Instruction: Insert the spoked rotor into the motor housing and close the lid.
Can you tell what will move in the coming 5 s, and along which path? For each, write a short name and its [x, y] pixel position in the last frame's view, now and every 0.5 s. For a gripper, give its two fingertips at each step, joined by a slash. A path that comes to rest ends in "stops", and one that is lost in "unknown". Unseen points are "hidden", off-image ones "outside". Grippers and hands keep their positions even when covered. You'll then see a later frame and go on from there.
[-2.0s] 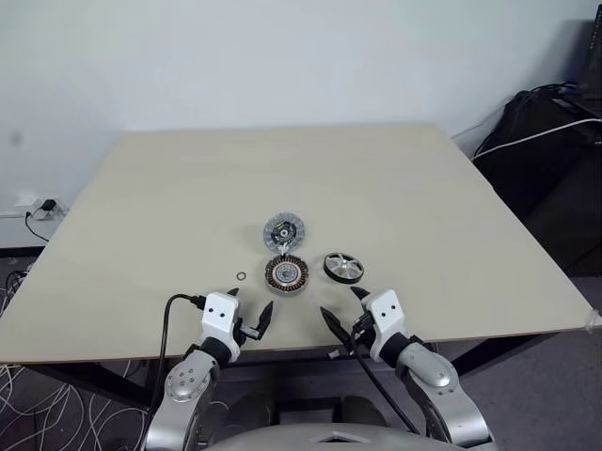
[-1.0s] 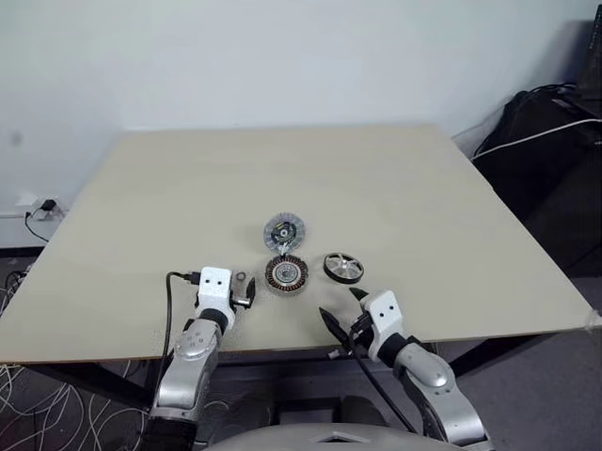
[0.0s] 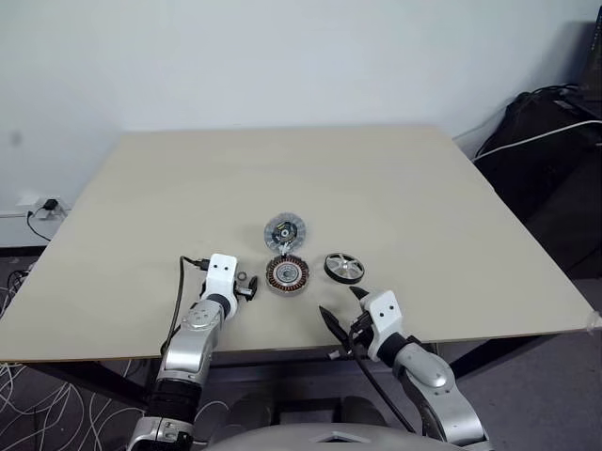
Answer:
small metal ring: [241, 276] [240, 276] [247, 275] [278, 271] hidden hidden [285, 273] [286, 273] [284, 274] stops
left gripper: [229, 271]/[257, 276] [232, 272]/[249, 276] [246, 272]/[250, 274] [277, 267]/[281, 269] [290, 268]/[293, 271] [286, 259]/[299, 266] [245, 278]/[254, 281] [230, 288]/[234, 288] [233, 286]/[236, 286] stops
right gripper: [319, 305]/[349, 287] [319, 304]/[349, 286] [319, 303]/[350, 285] [318, 302]/[349, 284] [319, 301]/[350, 283] [319, 301]/[351, 283] [309, 291]/[334, 279] [280, 278]/[285, 275] stops

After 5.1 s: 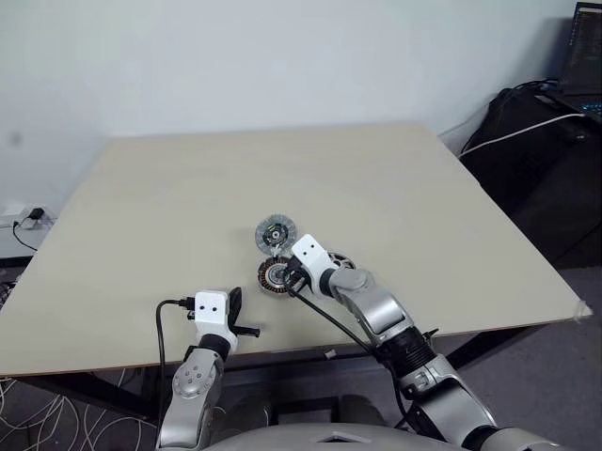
right gripper: [280, 274]/[284, 271] [279, 276]/[283, 272] [275, 276]/[279, 272] [271, 276]/[275, 272] [267, 276]/[271, 272] [269, 277]/[273, 273] [277, 276]/[281, 272] [285, 264]/[293, 260] [350, 257]/[382, 254] [346, 265]/[362, 256] [342, 272]/[342, 258]

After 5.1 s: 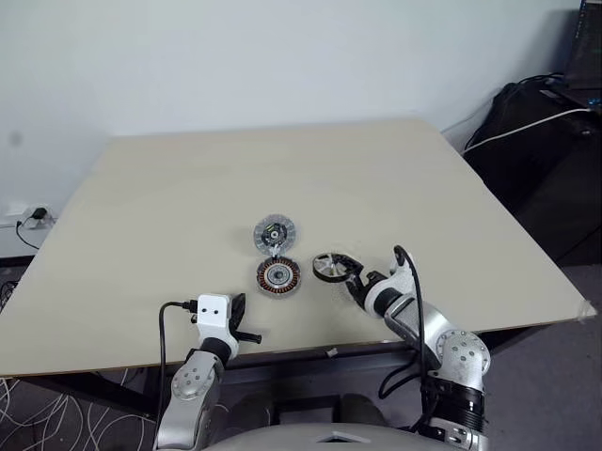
spoked rotor: [332, 267] [329, 268] [329, 261] [293, 264] [271, 269] [272, 269] [273, 269] [274, 272] stops
right gripper: [341, 273]/[338, 258] [338, 269]/[334, 261] [342, 269]/[339, 261] [309, 274]/[307, 266] [287, 278]/[285, 271] [289, 278]/[286, 271] [288, 277]/[285, 271] [299, 271]/[296, 263] [303, 266]/[301, 258] [277, 271]/[281, 267] [272, 275]/[276, 272]

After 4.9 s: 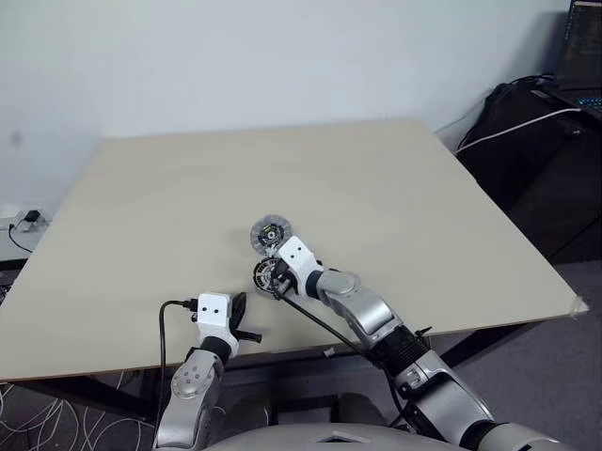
spoked rotor: [275, 275] [276, 275] [276, 275] [277, 275] [277, 275] [277, 275] [283, 270] [296, 270] [314, 279] [306, 279] [282, 277]
motor housing with copper coils: [275, 277] [276, 277] [276, 277] [277, 277] [277, 277] [277, 277] [281, 274] [292, 274] [309, 281] [302, 282] [281, 280]
round grey motor lid: [272, 235] [272, 235] [273, 235] [274, 235] [274, 235] [277, 235] [293, 237] [316, 253] [344, 283] [344, 289] [320, 277]
right gripper: [272, 275]/[276, 272] [279, 290]/[285, 266] [282, 298]/[289, 262] [280, 295]/[287, 260] [278, 294]/[286, 260] [279, 294]/[287, 260] [285, 290]/[290, 255] [294, 290]/[297, 254] [305, 296]/[311, 261] [297, 295]/[302, 262] [266, 280]/[269, 253]

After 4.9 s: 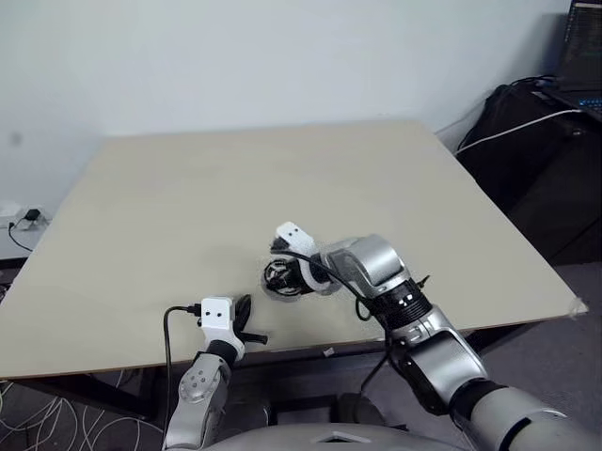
round grey motor lid: [322, 276] [315, 278] [319, 276] [315, 274] [298, 273] [285, 278] [284, 282] stops
right gripper: [277, 292]/[278, 259] [257, 247]/[267, 236] [354, 261]/[360, 256] [323, 275]/[326, 272] [301, 273]/[305, 269] [287, 275]/[291, 272] [276, 279]/[284, 269] [267, 290]/[290, 261] stops

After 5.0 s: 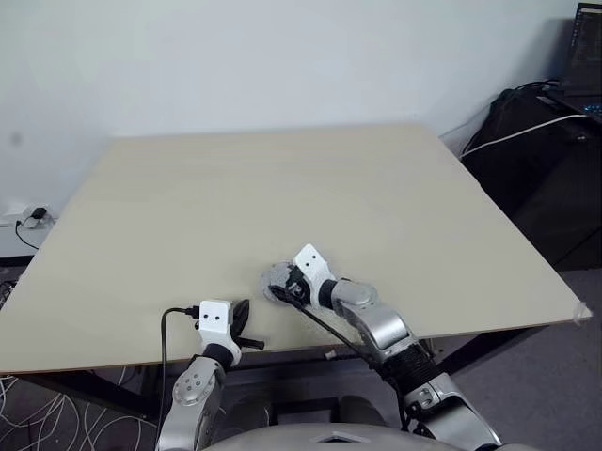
left gripper: [245, 299]/[249, 300] [245, 300]/[249, 300] [245, 300]/[249, 300] [245, 300]/[249, 301] [245, 300]/[249, 301] [245, 300]/[249, 301] [245, 300]/[249, 301] [241, 272]/[245, 272] [243, 276]/[246, 277] [257, 269]/[259, 271] [268, 269]/[270, 272]
right gripper: [269, 287]/[289, 265] [266, 282]/[288, 261] [268, 284]/[290, 263] [268, 285]/[288, 262] [271, 285]/[292, 263] [275, 286]/[296, 264] [277, 284]/[299, 263] [276, 288]/[296, 266] [277, 287]/[297, 266] stops

